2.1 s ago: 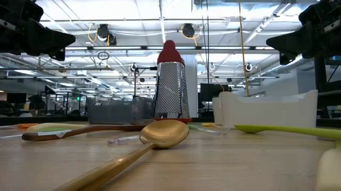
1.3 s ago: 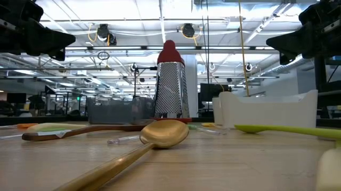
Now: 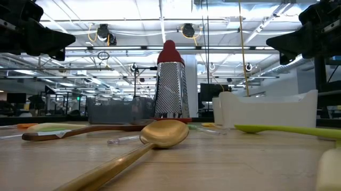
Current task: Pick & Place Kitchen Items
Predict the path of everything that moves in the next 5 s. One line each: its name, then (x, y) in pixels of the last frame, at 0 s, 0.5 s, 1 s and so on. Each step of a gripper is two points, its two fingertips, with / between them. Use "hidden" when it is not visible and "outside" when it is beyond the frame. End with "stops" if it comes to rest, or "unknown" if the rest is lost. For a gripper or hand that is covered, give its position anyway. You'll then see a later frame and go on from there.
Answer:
robot's left gripper: (74, 38)/(73, 37) (74, 38)/(73, 37) (76, 39)/(75, 38) (82, 45)/(82, 44) (85, 50)/(85, 50) (85, 47)/(85, 46) (84, 40)/(84, 35) (90, 25)/(90, 21) (82, 53)/(83, 51) (55, 94)/(62, 93) (36, 124)/(45, 123)
robot's right gripper: (268, 45)/(268, 45) (268, 45)/(268, 45) (268, 45)/(268, 45) (268, 45)/(268, 45) (268, 45)/(268, 45) (267, 29)/(267, 29) (266, 12)/(266, 13) outside/(245, 3) (196, 15)/(196, 20) (191, 25)/(191, 29) (191, 25)/(191, 29)

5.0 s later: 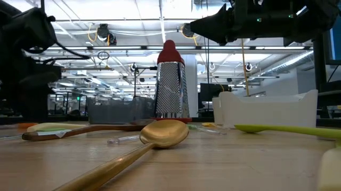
orange spatula with clear handle: (14, 126) (14, 126) (16, 125) (47, 108) (96, 66) (116, 78) (114, 110) (111, 117) stops
gray plastic bin: (121, 110) (121, 110) (121, 110) (121, 110) (121, 110) (121, 110) (114, 111) (109, 110) (106, 109) stops
robot's left gripper: (36, 124)/(45, 123) (31, 128)/(38, 128) (35, 128)/(37, 128) (80, 96)/(81, 96) (119, 44)/(119, 44) (133, 58)/(134, 58) (132, 102)/(132, 103) (129, 118)/(129, 119) (130, 112)/(129, 117) (130, 91)/(130, 96) (120, 71)/(123, 72)

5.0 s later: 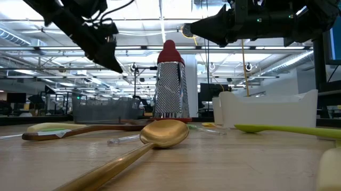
green spatula with clear handle: (29, 133) (29, 133) (29, 133) (29, 133) (29, 133) (29, 133) (28, 133) (27, 133) (30, 131) (46, 119) (62, 107)
robot's left gripper: (120, 71)/(123, 72) (119, 66)/(120, 62) (113, 62)/(114, 55) (103, 68)/(104, 59) (80, 102)/(82, 95) (57, 128)/(59, 123) (53, 130)/(57, 127) (46, 139)/(53, 135) (50, 143)/(53, 143) (56, 140)/(57, 140) (88, 111)/(88, 111)
robot's right gripper: (191, 26)/(191, 30) (191, 27)/(191, 31) (191, 27)/(191, 31) (191, 27)/(191, 32) (191, 33)/(191, 37) (191, 33)/(191, 37) (192, 43)/(192, 46) stops

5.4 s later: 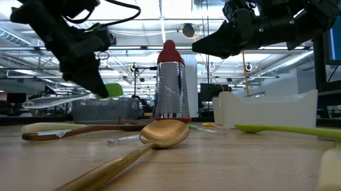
green spatula with clear handle: (75, 97) (90, 87) (105, 77) (105, 88) (102, 103) (102, 109) (102, 113) (102, 116) stops
robot's left gripper: (108, 96)/(108, 96) (117, 84)/(118, 84) (124, 75)/(124, 75) (125, 83)/(126, 84) (119, 107)/(119, 108) (119, 115)/(119, 116) (119, 114)/(121, 117) (127, 107)/(129, 110) (135, 85)/(138, 87) (137, 61)/(141, 60) (136, 58)/(139, 54)
robot's right gripper: (193, 45)/(193, 49) (193, 45)/(193, 49) (193, 45)/(193, 49) (193, 46)/(193, 48) (193, 46)/(193, 48) (193, 46)/(193, 48) (193, 46)/(193, 48) (193, 46)/(193, 48) (193, 46)/(193, 49) (193, 46)/(193, 48) (195, 53)/(195, 56)

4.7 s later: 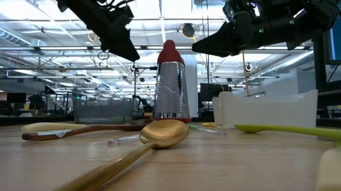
red spatula with clear handle: (145, 137) (145, 137) (145, 137) (145, 137) (145, 137) (143, 137) (141, 136) (134, 128) (134, 122) (136, 122) (138, 118)
robot's left gripper: (137, 60)/(140, 58) (136, 56)/(140, 49) (143, 40)/(147, 30) (130, 48)/(133, 38) (120, 32)/(120, 22) (110, 36)/(111, 29) (111, 36)/(111, 29) (111, 36)/(112, 29) (109, 39)/(109, 33) (108, 63)/(106, 60) (119, 96)/(116, 98)
robot's right gripper: (193, 46)/(193, 48) (197, 58)/(196, 61) (202, 51)/(199, 53) (206, 25)/(194, 28) (176, 58)/(162, 60) (172, 109)/(159, 108) (182, 132)/(169, 129) (188, 137)/(183, 136) (178, 127)/(176, 127) (172, 124)/(171, 124) (169, 118)/(168, 117)

